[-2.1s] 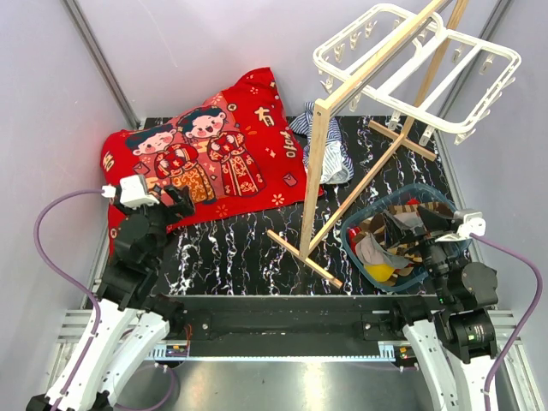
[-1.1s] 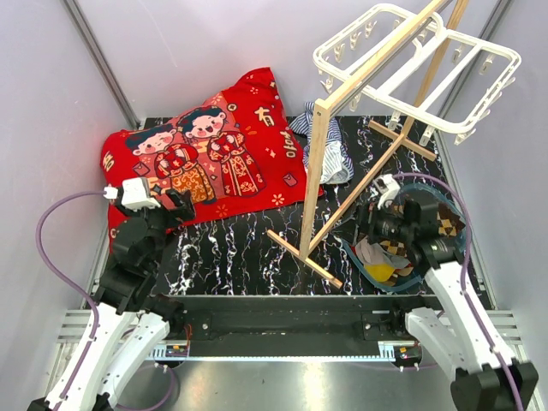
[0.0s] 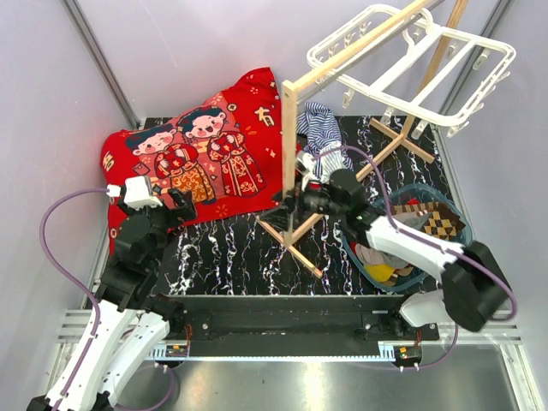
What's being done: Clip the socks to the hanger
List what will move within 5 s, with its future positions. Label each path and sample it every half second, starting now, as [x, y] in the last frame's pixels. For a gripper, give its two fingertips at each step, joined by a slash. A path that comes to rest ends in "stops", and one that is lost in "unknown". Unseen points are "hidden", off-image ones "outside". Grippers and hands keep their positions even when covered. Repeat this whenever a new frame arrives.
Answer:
wooden drying rack: [358, 134] [338, 126] [326, 123] stops
white clip hanger: [411, 69] [384, 63] [370, 72] stops
robot's left gripper: [157, 197]/[190, 191] [155, 197]/[188, 191] [152, 198]/[184, 191] [163, 195]/[195, 193] [198, 183]/[226, 194] [252, 188]/[278, 205] [279, 160]/[310, 173] [298, 130]/[330, 138] [313, 122]/[339, 126] [319, 113]/[344, 116] [323, 113]/[329, 113]
robot's right gripper: [261, 216]/[271, 198] [214, 187]/[227, 168] [196, 182]/[210, 162] [225, 193]/[242, 173] [265, 227]/[282, 209] [315, 236]/[337, 220] [348, 222]/[378, 210] [355, 223]/[385, 211] [348, 218]/[377, 205] [340, 220]/[368, 205] [337, 221]/[365, 206]

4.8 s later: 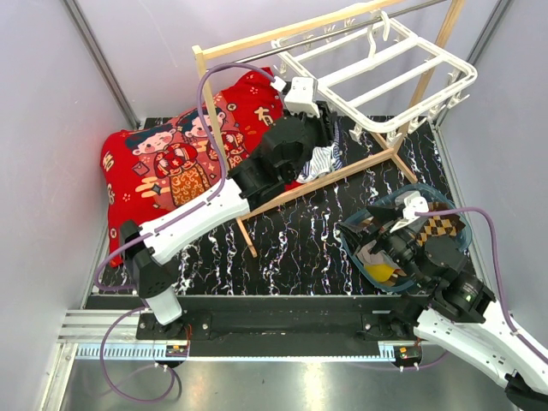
robot's left gripper: [322, 111]/[334, 112] [325, 117]/[329, 117] [331, 119]/[335, 120] [327, 124]/[331, 126] [311, 116]/[315, 118] [309, 116]/[312, 118] [312, 119]/[316, 121] [315, 121]/[319, 123] [314, 123]/[319, 125] [290, 119]/[310, 128] [309, 131]/[328, 137]
robot's right gripper: [338, 222]/[365, 206] [331, 217]/[357, 200] [314, 199]/[340, 178] [317, 177]/[346, 159] [324, 166]/[353, 152] [319, 154]/[343, 138] [316, 146]/[336, 131] [322, 140]/[329, 134] [323, 138]/[326, 136] stops

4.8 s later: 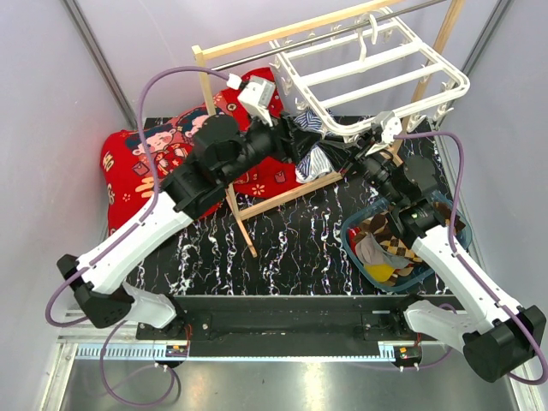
robot's left gripper: [301, 126]/[320, 133] [309, 129]/[325, 132] [320, 130]/[324, 131] [327, 132]/[331, 133] [334, 129]/[336, 131] [339, 131]/[341, 132] [339, 132]/[341, 134] [332, 130]/[342, 137] [321, 125]/[343, 131] [325, 137]/[342, 140] [329, 137]/[337, 138]
robot's right gripper: [321, 139]/[323, 136] [321, 139]/[324, 137] [317, 148]/[332, 138] [320, 167]/[338, 155] [332, 157]/[338, 146] [336, 151]/[341, 139] [338, 146]/[340, 139] [336, 142]/[337, 140] [336, 145]/[338, 143] stops

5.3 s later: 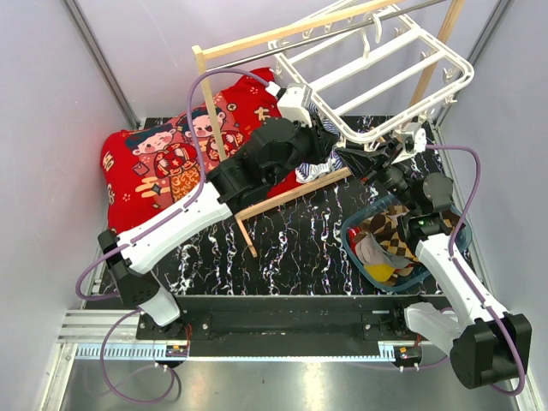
robot's left gripper: [331, 136]/[336, 136] [337, 134]/[337, 134] [343, 132]/[343, 132] [346, 132]/[346, 132] [345, 131]/[346, 131] [336, 133]/[356, 140] [336, 135]/[357, 144] [339, 131]/[357, 136] [347, 134]/[353, 136] [346, 129]/[352, 131] [340, 135]/[345, 137]
robot's right gripper: [340, 147]/[342, 145] [339, 152]/[346, 146] [344, 161]/[354, 152] [345, 150]/[355, 142] [346, 144]/[348, 142] [345, 144]/[347, 143] [345, 145]/[347, 144] [345, 145]/[347, 144] [344, 147]/[346, 145] [346, 174]/[368, 167] [372, 206]/[398, 217]

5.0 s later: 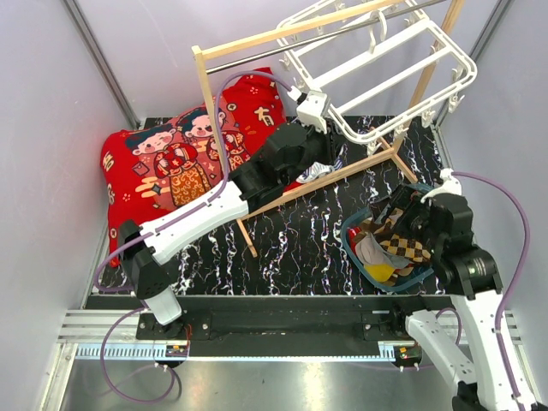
brown argyle sock: [428, 221] [428, 221] [428, 221] [428, 221] [425, 222] [416, 222] [394, 215] [373, 208] [355, 199] [343, 193] [341, 192]
robot's right gripper: [372, 206]/[398, 217] [403, 210]/[428, 230] [439, 203]/[452, 221] [439, 208]/[446, 218] [442, 213]/[442, 213] [424, 196]/[424, 196] [396, 187]/[396, 187] [371, 175]/[371, 175] [360, 164]/[360, 164] [353, 163]/[353, 163] [349, 161]/[349, 161]

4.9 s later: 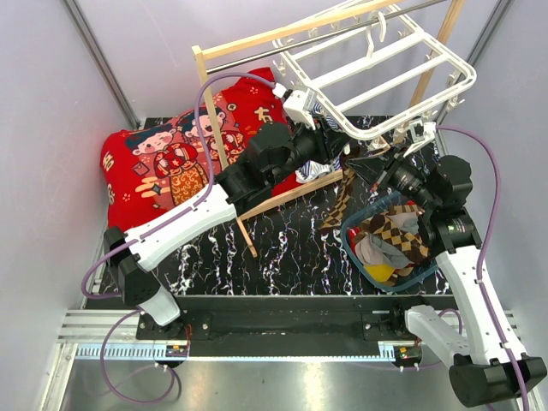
brown argyle sock: [341, 192] [341, 192] [338, 192] [323, 180] [317, 168] stops
robot's left gripper: [345, 134]/[350, 135] [345, 134]/[350, 136] [345, 134]/[350, 135] [330, 128]/[346, 132] [310, 118]/[328, 122] [309, 119]/[327, 122] [309, 120]/[327, 122] [310, 116]/[328, 119] stops
robot's right gripper: [349, 161]/[349, 161] [348, 156]/[348, 156] [347, 150]/[347, 150] [345, 159]/[363, 152] [360, 173]/[383, 164] [353, 151]/[377, 140] [344, 148]/[369, 135] [350, 144]/[369, 136] [346, 143]/[365, 135] [353, 140]/[361, 137] [356, 142]/[356, 142]

